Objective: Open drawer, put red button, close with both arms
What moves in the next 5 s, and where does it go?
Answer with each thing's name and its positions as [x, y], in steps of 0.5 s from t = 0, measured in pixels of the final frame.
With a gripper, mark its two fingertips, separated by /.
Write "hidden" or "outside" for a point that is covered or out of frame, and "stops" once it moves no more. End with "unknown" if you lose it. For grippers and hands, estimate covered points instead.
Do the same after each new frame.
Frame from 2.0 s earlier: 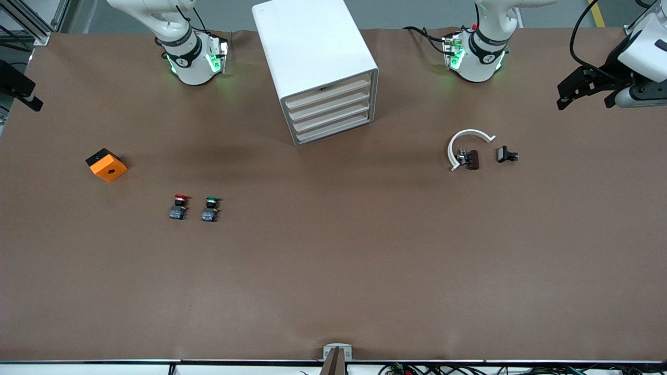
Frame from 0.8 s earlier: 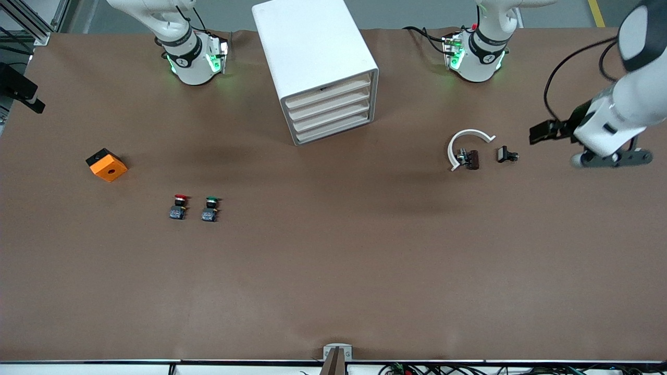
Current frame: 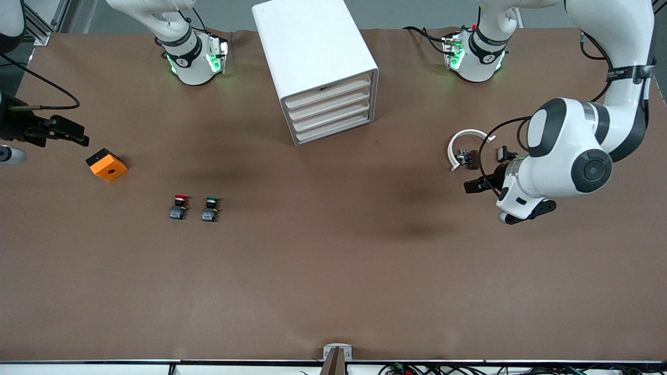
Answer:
white drawer: [318, 76] [318, 76] [318, 76] [318, 76] [318, 76] [318, 76] [318, 76] [318, 76] [318, 76] [319, 80] [324, 93]
robot's left gripper: [467, 186]/[496, 176] [431, 186]/[453, 164] [407, 169]/[422, 143] [395, 137]/[405, 111] [372, 125]/[377, 101] [360, 115]/[363, 94] [357, 110]/[358, 91] [354, 98]/[354, 93] [355, 97]/[355, 94] [356, 102]/[356, 99] [362, 114]/[362, 111]
robot's right gripper: [47, 143]/[87, 142] [48, 156]/[87, 157] [90, 179]/[125, 182] [124, 197]/[154, 201] [146, 206]/[173, 210] [154, 211]/[180, 215] [159, 210]/[185, 214] [160, 210]/[185, 214] [174, 212]/[185, 214] [168, 215]/[179, 218] [162, 208]/[173, 212]

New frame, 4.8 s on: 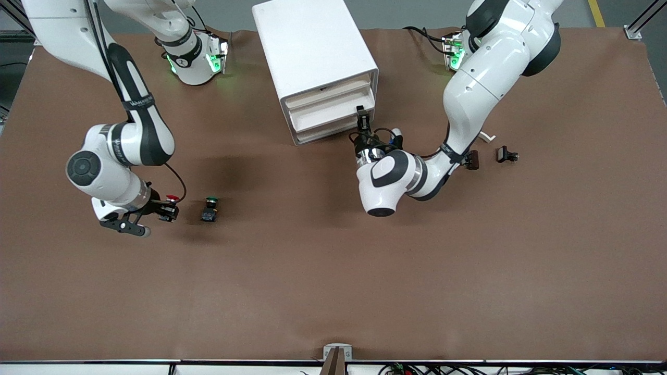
red push button: [170, 208] [175, 196] [238, 175] [282, 150] [326, 126] [343, 125] [349, 128] [352, 132] stops
white drawer: [322, 89] [327, 99] [335, 114] [339, 121] [340, 126] stops
robot's left gripper: [359, 110]/[359, 107] [364, 120]/[364, 117] [371, 133]/[371, 129] [378, 143]/[378, 139] [381, 145]/[380, 141] [384, 154]/[381, 135] [390, 160]/[394, 134] [419, 162]/[437, 132] [483, 161]/[513, 137] [558, 140]/[596, 128] [579, 125]/[619, 118]
robot's right gripper: [162, 213]/[174, 216] [169, 201]/[180, 206] [228, 177]/[239, 186] [276, 153]/[286, 162] [315, 129]/[326, 137] [333, 129]/[343, 137] [338, 131]/[347, 139] [338, 133]/[350, 143] [328, 136]/[351, 153] [274, 160]/[301, 176] [192, 169]/[224, 183]

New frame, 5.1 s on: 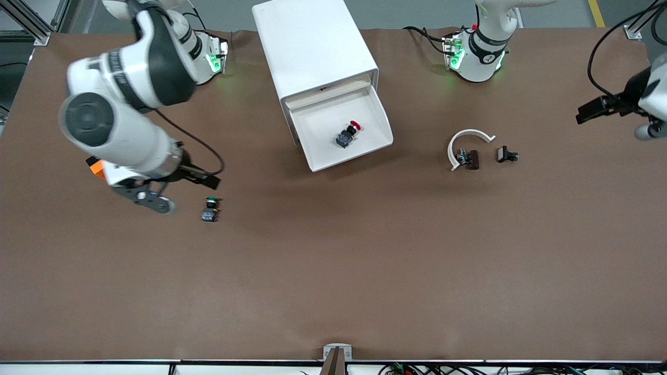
white drawer: [340, 127] [340, 127] [340, 127] [340, 127] [340, 127] [340, 127] [340, 127] [336, 119] [329, 106] [324, 95] [322, 87]
robot's left gripper: [579, 120]/[618, 113] [556, 112]/[598, 109] [560, 123]/[604, 121] [491, 158]/[530, 159] [408, 179]/[441, 176] [367, 181]/[396, 173] [348, 171]/[375, 161] [337, 162]/[363, 151] [325, 150]/[351, 138] [316, 138]/[341, 126] [312, 131]/[336, 118]
robot's right gripper: [180, 170]/[212, 184] [100, 160]/[135, 170] [46, 147]/[85, 152] [47, 146]/[86, 150] [45, 146]/[84, 150] [38, 147]/[78, 150] [16, 146]/[59, 150] [15, 131]/[57, 133] [2, 124]/[46, 128] outside/[45, 115] [11, 100]/[53, 103]

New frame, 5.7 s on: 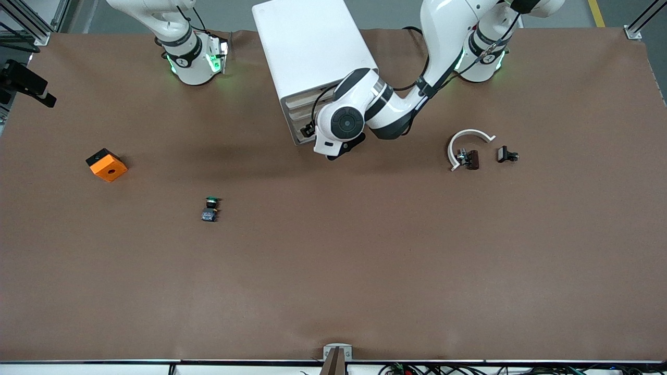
robot's left gripper: [308, 127]/[331, 112] [317, 156]/[340, 138] [357, 193]/[380, 172] [414, 171]/[445, 158] [483, 150]/[520, 146] [538, 116]/[578, 115] [555, 112]/[595, 113] [566, 104]/[608, 105] [568, 104]/[612, 106] [565, 100]/[609, 101] [563, 100]/[607, 101]

